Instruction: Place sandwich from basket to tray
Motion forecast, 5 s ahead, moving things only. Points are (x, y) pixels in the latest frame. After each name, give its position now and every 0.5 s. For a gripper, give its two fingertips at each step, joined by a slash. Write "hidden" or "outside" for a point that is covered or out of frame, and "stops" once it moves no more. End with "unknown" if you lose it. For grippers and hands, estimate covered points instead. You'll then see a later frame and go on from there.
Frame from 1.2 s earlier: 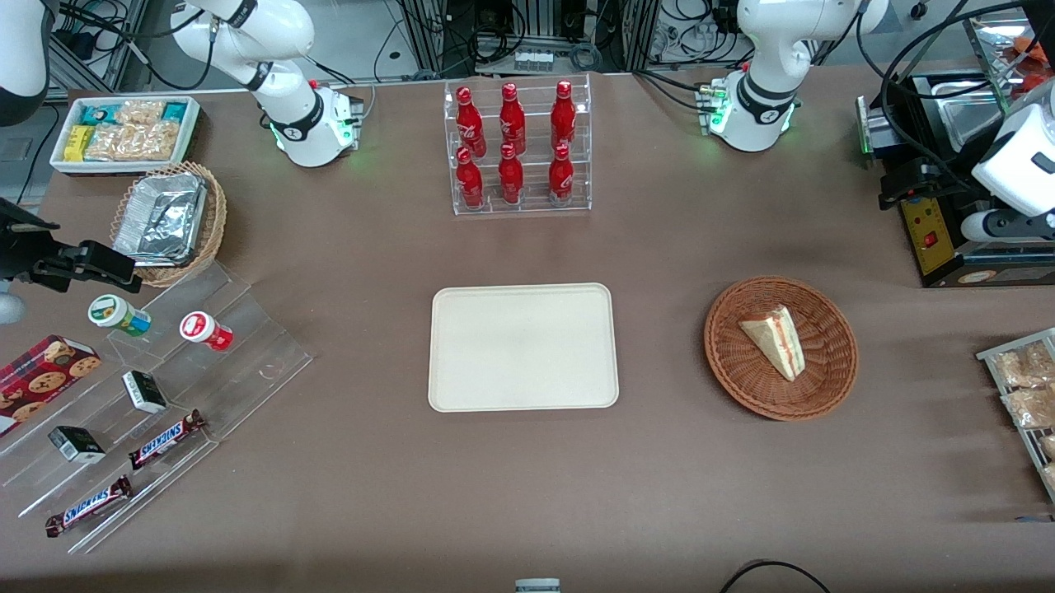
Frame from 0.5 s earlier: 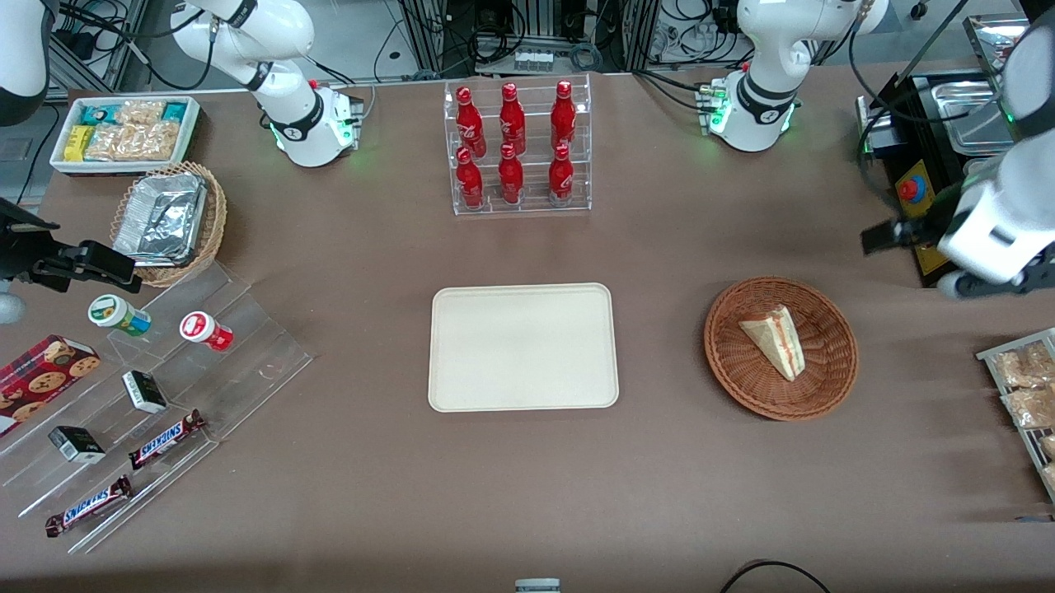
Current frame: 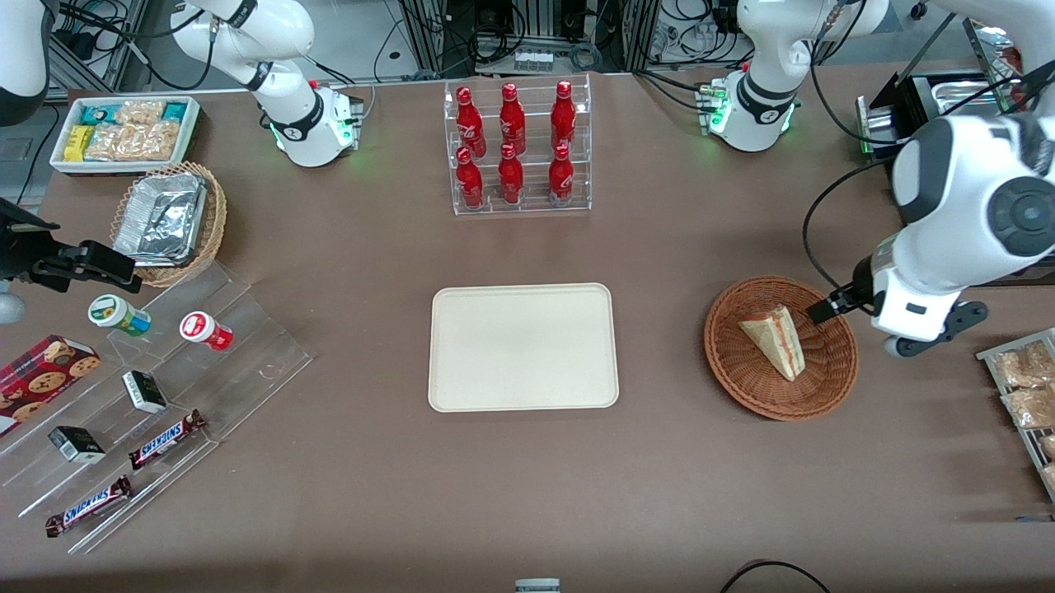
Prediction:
wrapped triangular sandwich: (776, 341) (776, 341) (776, 341) (776, 341) (776, 341) (767, 330) (747, 315) (656, 322) (565, 328) (519, 334) (519, 336)
gripper: (815, 314)/(862, 289) (781, 325)/(820, 298) (768, 326)/(804, 301) (761, 333)/(795, 308) (762, 331)/(783, 316) (780, 318)/(789, 311) (739, 288)/(746, 284) (615, 277)/(623, 276) (533, 296)/(540, 296) (518, 310)/(525, 309) (511, 315)/(528, 314)

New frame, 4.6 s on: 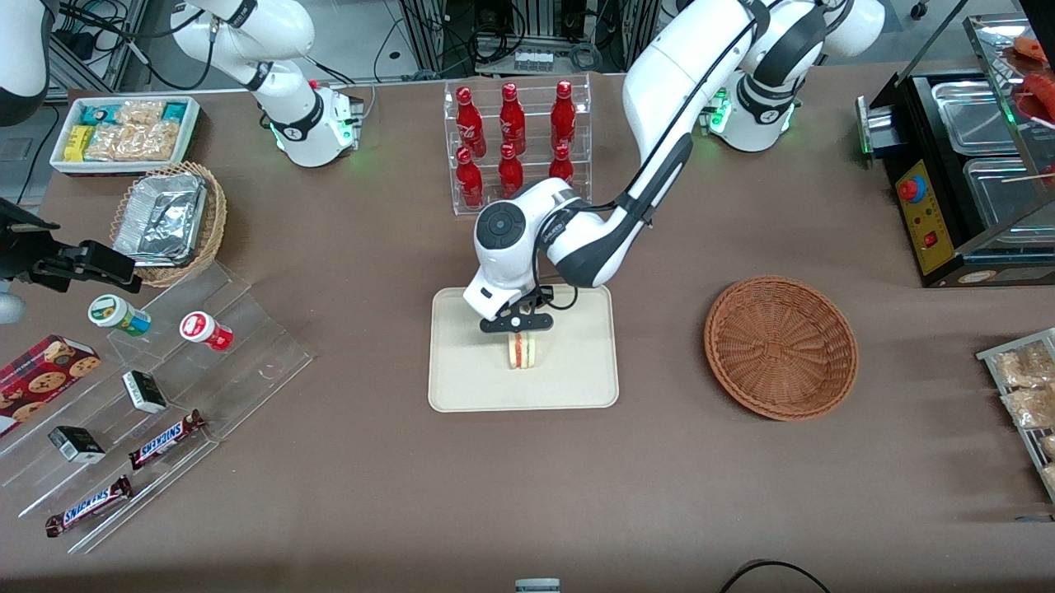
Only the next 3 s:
gripper: (518, 312)/(525, 312) (507, 316)/(531, 314) (499, 310)/(545, 302) (563, 289)/(615, 268) (676, 278)/(734, 253) (810, 251)/(877, 234) (903, 183)/(975, 180)

